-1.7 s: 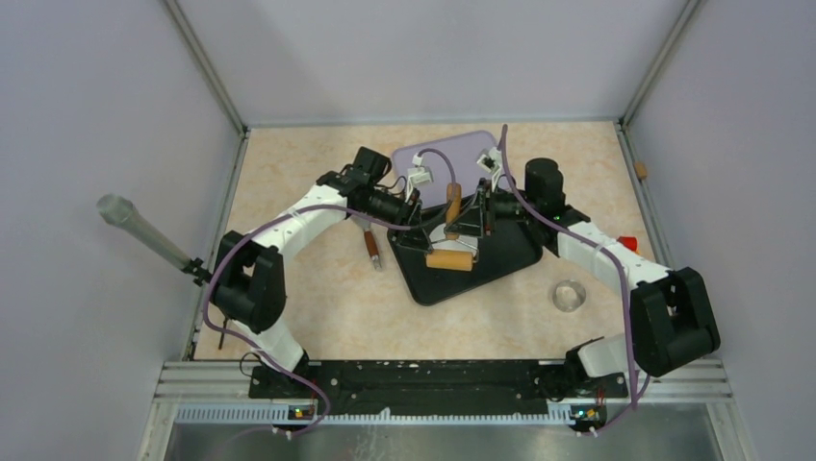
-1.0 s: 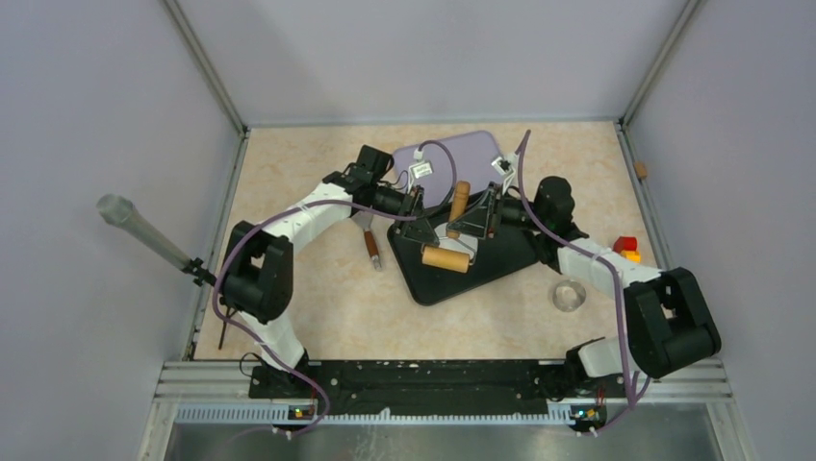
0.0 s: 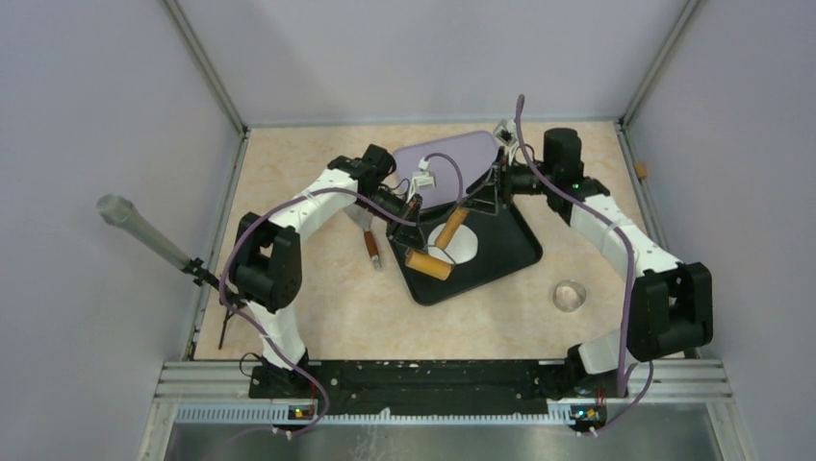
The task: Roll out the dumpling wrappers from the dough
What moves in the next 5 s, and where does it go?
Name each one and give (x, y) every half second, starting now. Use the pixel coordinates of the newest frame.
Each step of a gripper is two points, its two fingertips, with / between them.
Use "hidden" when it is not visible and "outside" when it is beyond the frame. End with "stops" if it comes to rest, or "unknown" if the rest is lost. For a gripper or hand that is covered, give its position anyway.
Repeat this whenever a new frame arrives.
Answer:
wooden dough roller: (440, 245) (436, 250) (433, 253) (433, 253) (433, 255) (442, 250) (451, 239) (458, 229) stops
robot's left gripper: (427, 251)/(427, 251) (420, 258)/(420, 258) (421, 260)/(421, 260) (422, 260)/(422, 260) (422, 260)/(422, 260) (421, 250)/(422, 259) (388, 206)/(408, 214) (377, 214)/(403, 216) stops
robot's right gripper: (459, 205)/(465, 194) (457, 245)/(459, 230) (450, 248)/(451, 236) (444, 249)/(445, 245) (441, 249)/(441, 243) (441, 245)/(442, 242) (461, 216)/(467, 212) (454, 219)/(461, 216) (449, 220)/(456, 216) (446, 222)/(453, 218) (444, 224)/(450, 219)

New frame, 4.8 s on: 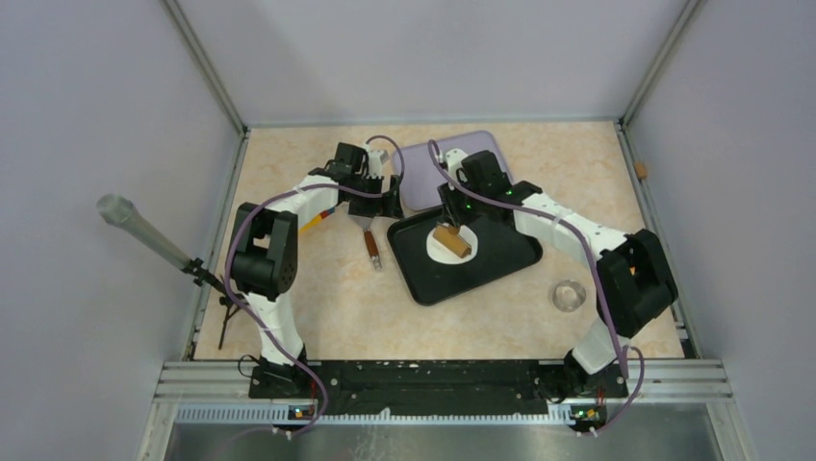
wooden dough roller: (455, 230) (450, 234) (449, 236) (448, 237) (447, 238) (446, 240) (445, 242) (444, 243) (443, 244) stops
robot's left gripper: (376, 215)/(403, 217) (377, 216)/(402, 218) (383, 223)/(401, 225) (400, 231)/(400, 231) stops
robot's right gripper: (445, 223)/(451, 219) (440, 228)/(445, 224) (436, 230)/(442, 225) (435, 228)/(441, 223) (433, 233)/(439, 228) (432, 238)/(437, 232) (430, 242)/(435, 235) (428, 243)/(432, 236) (427, 245)/(430, 238) (425, 247)/(429, 240) (425, 252)/(427, 245)

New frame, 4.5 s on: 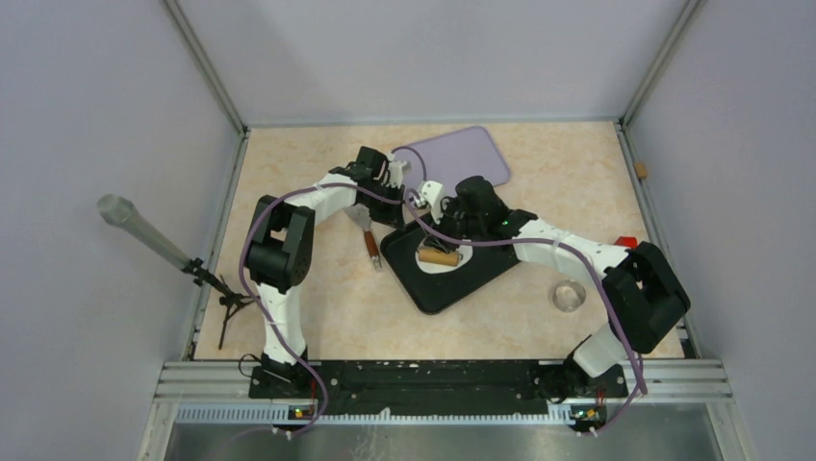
wooden dough roller: (441, 246) (439, 248) (440, 252) (445, 269) (460, 244) (452, 249) (448, 250) (444, 252) (441, 255) (439, 257) (435, 259)
robot's right gripper: (425, 248)/(429, 240) (425, 253)/(427, 245) (427, 260)/(428, 251) (431, 273)/(432, 265) (453, 223)/(459, 220) (447, 231)/(453, 229) (439, 234)/(445, 231) (433, 237)/(439, 233) (430, 238)/(435, 235) (425, 241)/(431, 237) (419, 246)/(424, 241)

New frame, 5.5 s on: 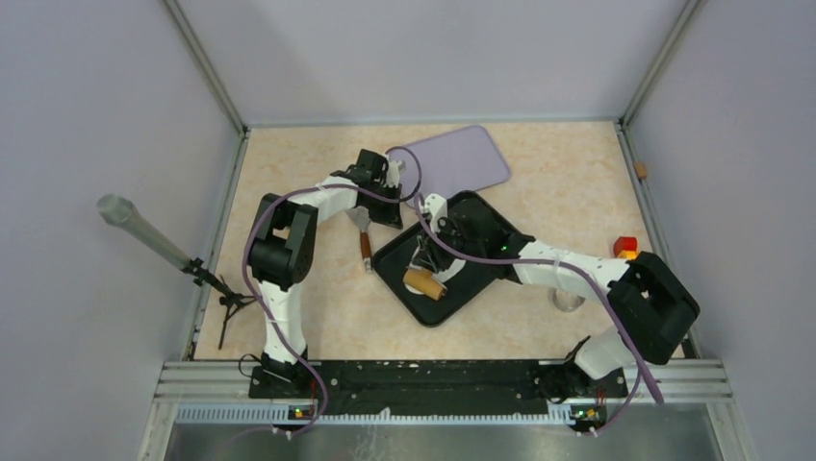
wooden dough roller: (430, 270) (436, 261) (443, 253) stops
black tray: (446, 259) (448, 260) (450, 262) (451, 260) (452, 256) (453, 253) (454, 250) stops
robot's left gripper: (401, 226)/(401, 226) (393, 221)/(394, 221) (405, 224)/(409, 225) (408, 235)/(415, 237) stops
robot's right gripper: (414, 262)/(419, 256) (431, 251)/(435, 246) (432, 232)/(437, 229) (428, 240)/(433, 236) (428, 233)/(433, 228) (424, 232)/(430, 227) (414, 252)/(418, 247) (425, 242)/(429, 237) (433, 235)/(437, 230) (430, 240)/(434, 234) (425, 248)/(428, 241)

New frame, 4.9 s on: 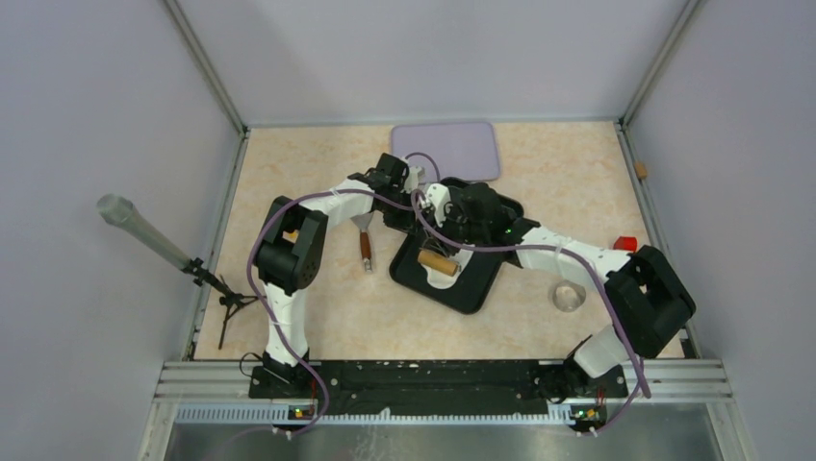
robot's right gripper: (425, 247)/(429, 240) (422, 254)/(425, 246) (425, 267)/(426, 259) (438, 235)/(441, 227) (428, 262)/(430, 254) (428, 259)/(430, 252) (423, 236)/(427, 231) (415, 250)/(418, 243) (409, 263)/(412, 256) (421, 242)/(425, 236) (416, 247)/(419, 240)

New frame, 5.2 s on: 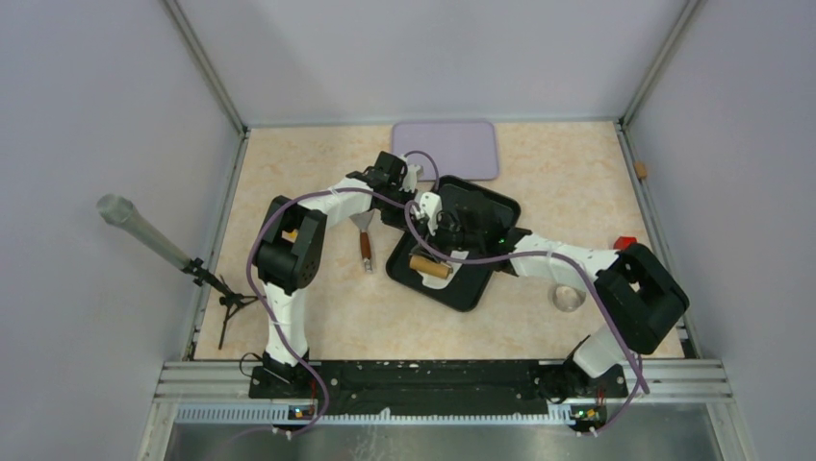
wooden dough roller: (433, 255) (428, 265) (437, 252) (435, 257) (433, 262) (442, 254) (443, 255) (441, 260) (446, 254) (445, 257) (454, 246)
robot's right gripper: (413, 252)/(416, 245) (408, 268)/(410, 260) (421, 245)/(424, 239) (417, 251)/(421, 244) (410, 261)/(413, 254) (438, 230)/(442, 226) (426, 246)/(430, 242) (443, 228)/(448, 225) (434, 241)/(438, 237) (444, 234)/(448, 231) (446, 227)/(452, 224)

